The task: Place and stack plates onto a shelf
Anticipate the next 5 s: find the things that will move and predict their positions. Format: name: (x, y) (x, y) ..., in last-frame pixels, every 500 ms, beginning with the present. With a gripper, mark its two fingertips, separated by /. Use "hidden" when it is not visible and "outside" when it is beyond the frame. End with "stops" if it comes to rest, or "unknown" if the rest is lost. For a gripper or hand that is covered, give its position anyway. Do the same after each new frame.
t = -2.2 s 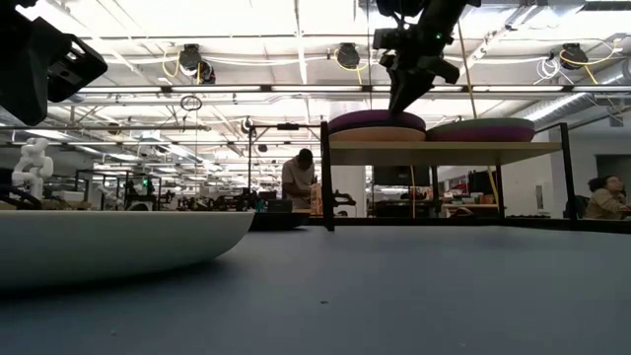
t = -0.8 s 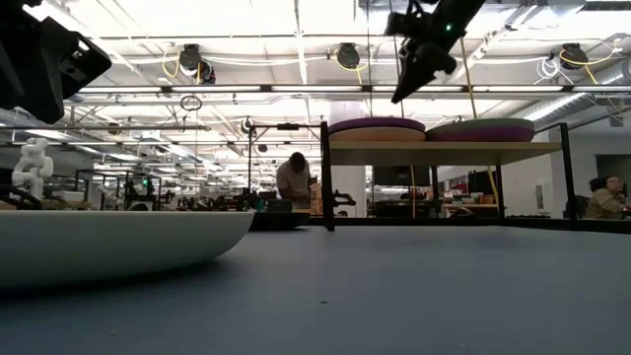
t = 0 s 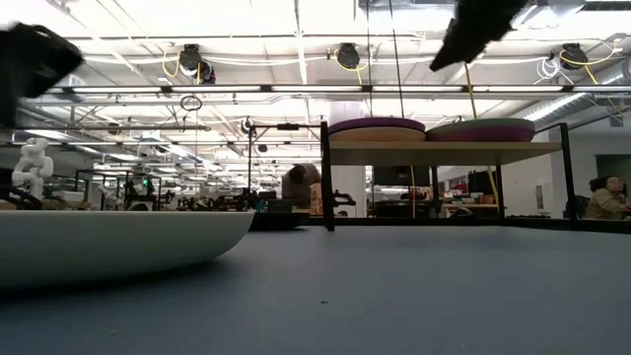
pale green plate: (69, 247) (69, 247) (69, 247) (61, 244) (63, 233) (98, 210) (129, 166) (157, 97) (185, 44) (199, 57) (186, 52)
robot's left gripper: outside outside outside outside outside outside outside (12, 146)/(9, 146) outside outside outside
robot's right gripper: (431, 67)/(431, 68) (458, 101)/(457, 102) (465, 110)/(464, 111) (470, 92)/(469, 93) (466, 19)/(464, 21) (481, 2)/(479, 5) outside outside outside outside outside

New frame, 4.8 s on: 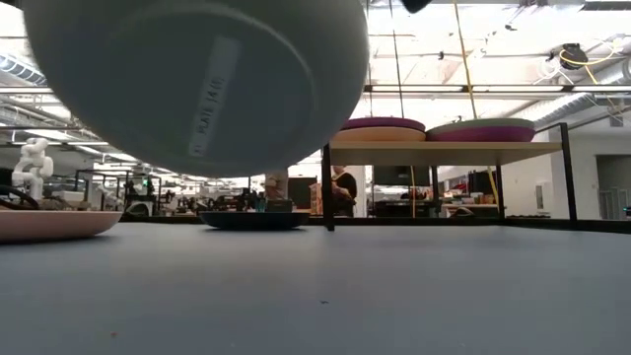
pale green plate: (195, 65) (173, 32) (173, 18) (192, 20) (215, 110) (69, 192) (84, 258) (74, 260) (127, 224) (259, 98) (372, 26)
robot's left gripper: outside outside outside outside outside outside outside outside outside outside (53, 46)/(52, 45)
robot's right gripper: outside outside outside outside outside outside (233, 73)/(205, 96) (318, 233)/(275, 224) (298, 239)/(295, 238) (348, 34)/(348, 34) outside

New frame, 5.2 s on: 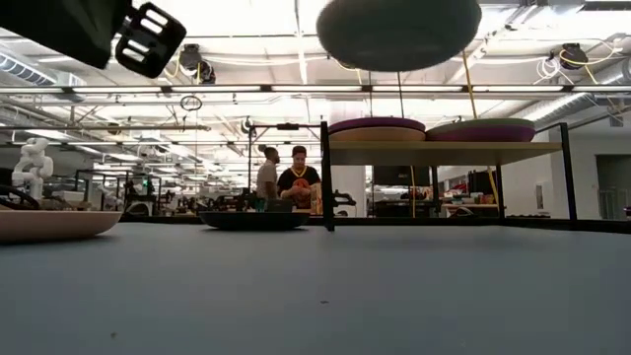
pale green plate: (398, 28) (423, 49) (452, 73) (463, 88) (474, 103) (480, 114) (481, 118) stops
robot's left gripper: (93, 60)/(92, 60) (126, 80)/(125, 80) (116, 80)/(116, 79) (90, 69)/(90, 68) (83, 65)/(82, 65) (83, 66)/(82, 65) (96, 64)/(95, 63) stops
robot's right gripper: outside (422, 26)/(422, 26) (436, 57)/(436, 57) (449, 72)/(449, 72) (446, 95)/(446, 95) (450, 111)/(450, 111) (451, 115)/(451, 115) (453, 120)/(454, 120) (457, 107)/(459, 107) (456, 107)/(460, 106) (453, 102)/(454, 102)

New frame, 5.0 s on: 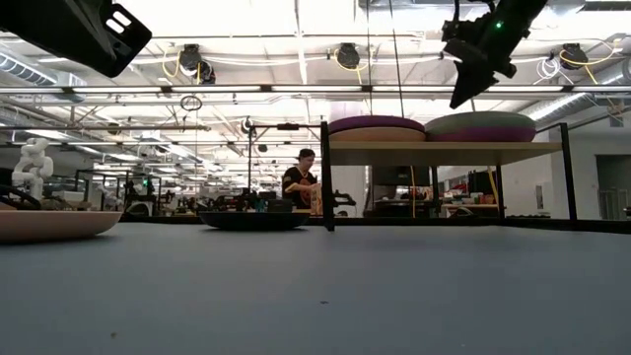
pink plate: (35, 226) (35, 226) (35, 226) (35, 226) (35, 226) (35, 226) (35, 226) (35, 226) (35, 226) (40, 223) (80, 190)
robot's left gripper: (100, 62)/(99, 62) (100, 62)/(99, 62) (100, 62)/(99, 62) (100, 63)/(99, 62) (100, 63)/(99, 62) (94, 86)/(93, 85) (107, 177)/(107, 177) (87, 183)/(91, 183) (68, 217)/(74, 223) (69, 233)/(71, 239) (80, 196)/(79, 197)
robot's right gripper: (453, 102)/(454, 102) (447, 112)/(447, 112) (448, 107)/(448, 107) (452, 116)/(452, 116) (448, 94)/(448, 94) (442, 55)/(442, 55) (444, 33)/(444, 33) (469, 13)/(469, 13) (463, 1)/(463, 1) outside outside

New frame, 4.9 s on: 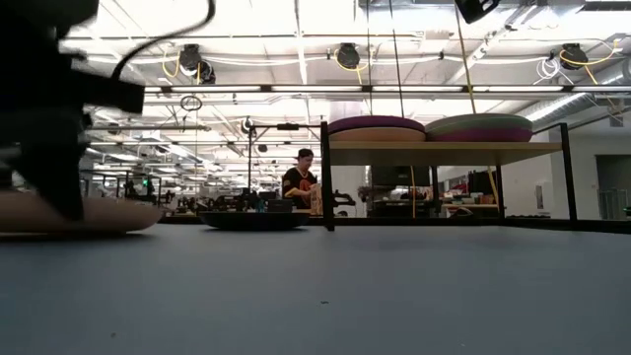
pink plate: (61, 213) (158, 100) (216, 59) (228, 47) (232, 36) (248, 34) (275, 49) (318, 69) (393, 77) (435, 73) (430, 45)
robot's left gripper: (75, 219)/(74, 220) (139, 66)/(137, 65) (164, 1)/outside outside outside outside outside outside (254, 76)/(248, 82) (246, 170)/(243, 178) (248, 175)/(246, 181)
robot's right gripper: outside (440, 3)/(440, 3) (430, 14)/(423, 22) outside/(361, 13) outside (360, 5)/(351, 11) (364, 1)/(363, 1) (387, 36)/(387, 36) (453, 32)/(452, 32) (501, 21)/(501, 21) outside

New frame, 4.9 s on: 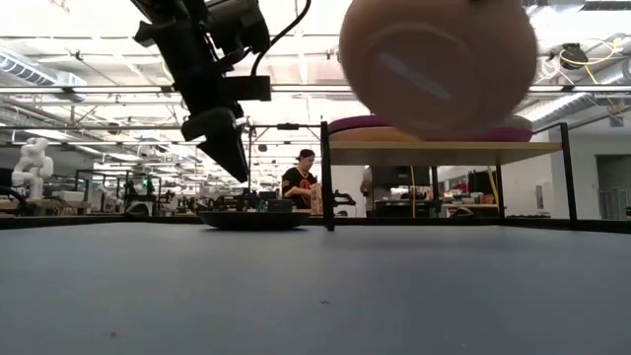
pink plate: (438, 56) (401, 0) (414, 8) (437, 49) (460, 83) (471, 99) (474, 107) (474, 111) (475, 113) (479, 119) (477, 122)
robot's right gripper: (476, 1)/(476, 2) outside outside (424, 27)/(425, 27) (439, 68)/(440, 68) (459, 92)/(460, 92) (457, 106)/(457, 106) (455, 110)/(455, 110) (456, 110)/(456, 110) (458, 118)/(459, 117) (457, 116)/(462, 112)

